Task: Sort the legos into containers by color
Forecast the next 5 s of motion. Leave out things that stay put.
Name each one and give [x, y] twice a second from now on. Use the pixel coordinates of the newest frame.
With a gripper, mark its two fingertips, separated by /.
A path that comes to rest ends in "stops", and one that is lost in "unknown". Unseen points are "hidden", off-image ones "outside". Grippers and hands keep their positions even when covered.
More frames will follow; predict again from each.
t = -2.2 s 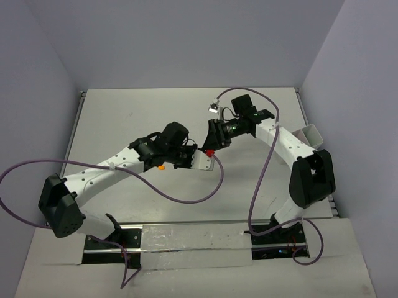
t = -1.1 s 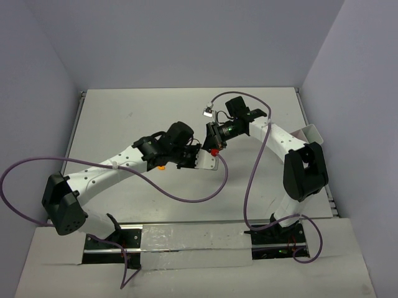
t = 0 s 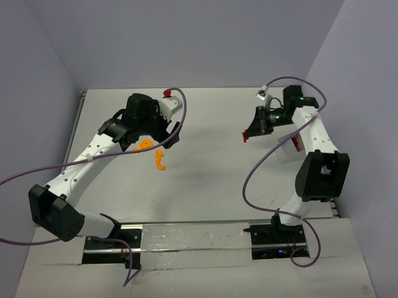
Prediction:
red lego piece: [245, 137] [276, 139] [300, 140] [301, 142] [299, 147] [299, 147] [299, 147] [299, 147] [299, 147] hidden hidden
orange arch lego: [147, 143] [147, 143] [147, 143] [147, 143] [147, 143] [147, 143] [147, 143] [147, 143] [147, 143] [152, 143] [180, 140]
robot's left gripper: [165, 124]/[179, 139] [172, 128]/[185, 142] [174, 127]/[187, 141] [175, 128]/[187, 141] [175, 128]/[188, 142] [145, 122]/[162, 130] [131, 140]/[143, 147] [140, 137]/[148, 146] [144, 141]/[148, 146] [148, 141]/[151, 146] [175, 135]/[178, 142]
robot's right gripper: [244, 136]/[244, 136] [289, 138]/[289, 138] [299, 137]/[299, 137] [298, 139]/[298, 139] [296, 139]/[301, 139] [275, 129]/[289, 125] [238, 137]/[252, 131] [236, 134]/[250, 129] [235, 134]/[249, 129] [226, 136]/[240, 132] [208, 134]/[218, 135]

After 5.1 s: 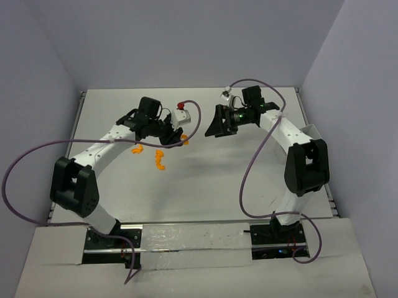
orange arch lego: [184, 140] [192, 141] [197, 142] [226, 137] [275, 139] [287, 149] stops
robot's left gripper: [180, 137]/[182, 144] [192, 140]/[195, 147] [192, 140]/[195, 146] [176, 128]/[188, 143] [160, 126]/[175, 137] [152, 126]/[168, 136] [130, 134]/[146, 140] [122, 147]/[133, 154] [129, 149]/[136, 156] [134, 148]/[135, 150] [136, 143]/[137, 145]
robot's right gripper: [205, 135]/[214, 136] [196, 136]/[202, 138] [194, 143]/[196, 144] [222, 138]/[222, 138] [285, 139]/[286, 139] [286, 145]/[292, 143] [274, 139]/[289, 133] [251, 134]/[268, 127] [250, 134]/[266, 128] [249, 135]/[266, 128] [239, 134]/[254, 129]

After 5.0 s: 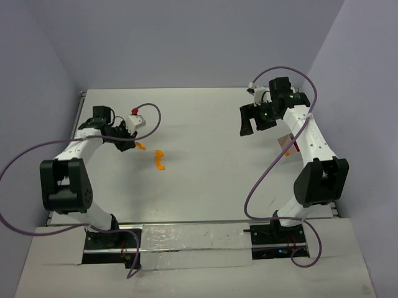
orange curved lego: [138, 145] [185, 149] [196, 154] [199, 156] [202, 158] [251, 140] [289, 139] [289, 145] [286, 150] stops
robot's left gripper: [135, 144]/[136, 146] [182, 148]/[183, 150] [194, 154]/[195, 156] [198, 155]/[199, 157] [191, 143]/[200, 162] [161, 127]/[176, 140] [158, 130]/[174, 142] [144, 129]/[161, 138] [129, 134]/[146, 140] [133, 145]/[145, 149] [138, 144]/[147, 147]
robot's right gripper: [240, 134]/[256, 129] [212, 142]/[220, 141] [202, 152]/[206, 152] [199, 155]/[201, 155] [202, 155]/[202, 155] [265, 132]/[265, 132] [293, 139]/[293, 139] [290, 142]/[293, 141] [279, 139]/[284, 138] [264, 135]/[269, 134] [263, 136]/[268, 134]

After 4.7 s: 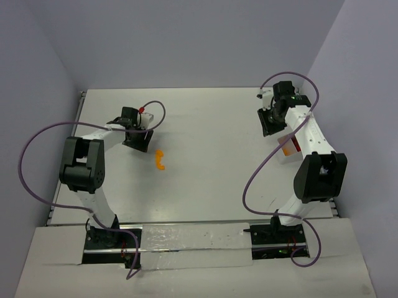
small orange lego: hidden [142, 147] [142, 148] [164, 116] [170, 121] [175, 124] [182, 125] [211, 118] [244, 116] [279, 140] [284, 146]
robot's left gripper: [135, 146]/[147, 150] [140, 144]/[146, 146] [140, 145]/[146, 148] [162, 115]/[167, 114] [175, 123]/[175, 117] [177, 124]/[176, 116] [179, 126]/[178, 118] [175, 128]/[173, 112] [142, 106]/[157, 101] [137, 116]/[157, 121] [134, 122]/[154, 127]
robot's right gripper: [264, 135]/[269, 134] [263, 136]/[268, 134] [258, 136]/[263, 134] [229, 127]/[239, 122] [191, 122]/[202, 112] [174, 129]/[182, 122] [173, 125]/[177, 122] [176, 125]/[177, 124] [247, 115]/[250, 114] [284, 147]/[287, 146] [284, 145]/[289, 143]

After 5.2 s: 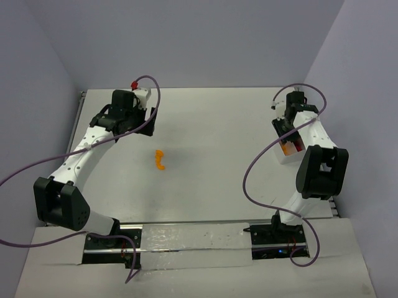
small orange lego: [161, 167] [161, 167] [161, 167] [160, 166] [162, 167] [164, 168] [165, 168] [166, 169] [168, 169] [169, 169] [173, 164]
robot's left gripper: [134, 123]/[154, 129] [141, 143]/[156, 147] [152, 160]/[165, 162] [155, 166]/[163, 167] [163, 168]/[163, 168] [159, 167]/[167, 168] [157, 164]/[170, 167] [158, 168]/[169, 170] [164, 168]/[173, 172] [167, 167]/[173, 169] [171, 164]/[174, 165]
robot's right gripper: [283, 144]/[291, 141] [255, 131]/[275, 122] [249, 133]/[268, 125] [248, 134]/[267, 127] [248, 134]/[267, 127] [247, 134]/[265, 127] [245, 137]/[264, 129] [245, 137]/[264, 130] [244, 137]/[263, 130] [244, 137]/[263, 130] [239, 138]/[257, 131]

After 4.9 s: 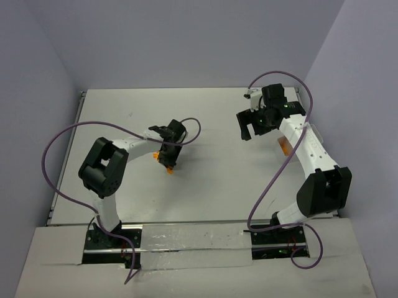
small orange lego: [170, 169] [183, 145] [196, 126] [199, 125] [200, 129] hidden [201, 129] [218, 130] [279, 141] [283, 146] [284, 147]
robot's left gripper: [169, 167]/[172, 168] [182, 140]/[186, 140] [196, 121]/[199, 120] [200, 123]/[203, 122] [199, 126]/[201, 125] [199, 126]/[202, 125] [199, 126]/[202, 125] [169, 113]/[187, 110] [152, 119]/[172, 125] [147, 125]/[166, 131] [138, 125]/[158, 130]
robot's right gripper: [242, 138]/[260, 130] [219, 138]/[233, 132] [195, 136]/[207, 130] [197, 128]/[206, 126] [198, 128]/[206, 125] [197, 129]/[203, 127] [201, 129]/[201, 129] [215, 131]/[216, 131] [282, 143]/[283, 143] [287, 146]/[287, 146] [281, 147]/[295, 142]

